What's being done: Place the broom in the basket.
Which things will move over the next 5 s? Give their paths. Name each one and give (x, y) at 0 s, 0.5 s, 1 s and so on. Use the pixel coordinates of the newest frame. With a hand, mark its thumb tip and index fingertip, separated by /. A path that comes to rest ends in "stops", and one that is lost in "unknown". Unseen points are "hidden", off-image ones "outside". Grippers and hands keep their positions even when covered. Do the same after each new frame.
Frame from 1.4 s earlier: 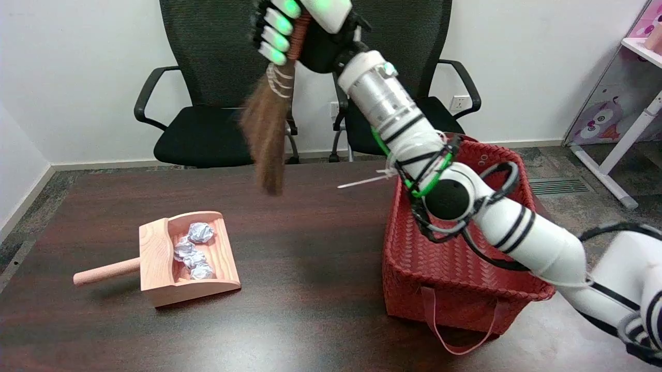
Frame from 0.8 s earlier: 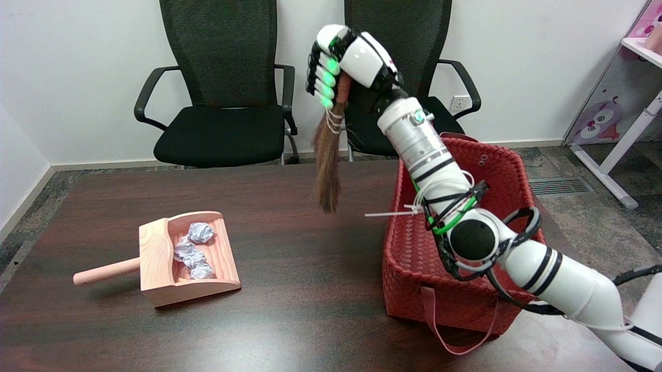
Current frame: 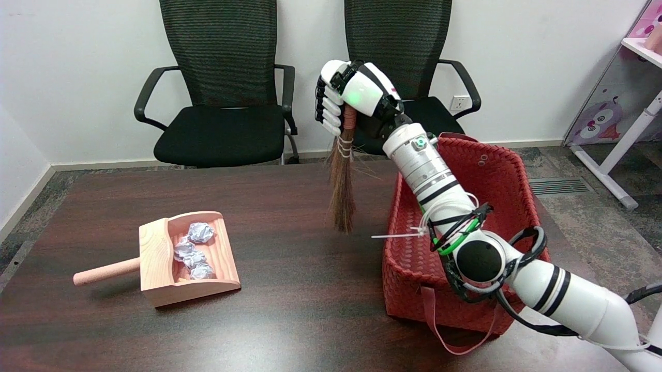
brown straw hand broom: (342, 167) (342, 171) (345, 167) (356, 134) (392, 97) (429, 105) (444, 126) (425, 168) (422, 187) (418, 206) (424, 218)
white five-fingered robot hand: (340, 83)/(339, 100) (338, 87)/(337, 105) (341, 82)/(339, 100) (365, 40)/(360, 59) (426, 2)/(417, 7) (464, 10)/(457, 23) (471, 36)/(466, 52) (433, 87)/(430, 103) (423, 110)/(421, 126) (413, 132)/(411, 149) (416, 145)/(414, 161)

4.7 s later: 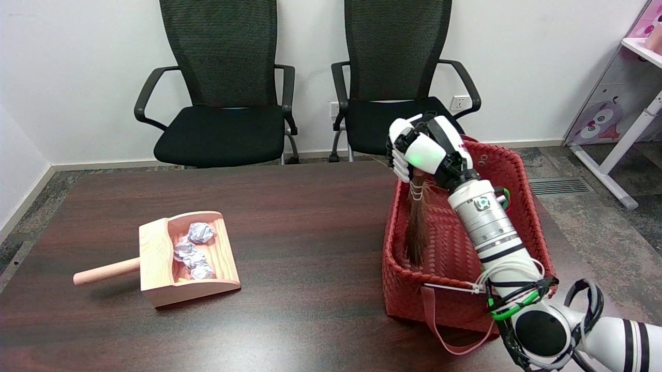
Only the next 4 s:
brown straw hand broom: (417, 214) (428, 220) (432, 225) (426, 225) (417, 223) (409, 221) stops
white five-fingered robot hand: (409, 142)/(408, 158) (421, 147)/(419, 162) (423, 154)/(420, 168) (413, 153)/(405, 168) (400, 149)/(387, 167) (387, 146)/(369, 166) (381, 134)/(360, 145) (376, 120)/(353, 120) (373, 112)/(349, 104)

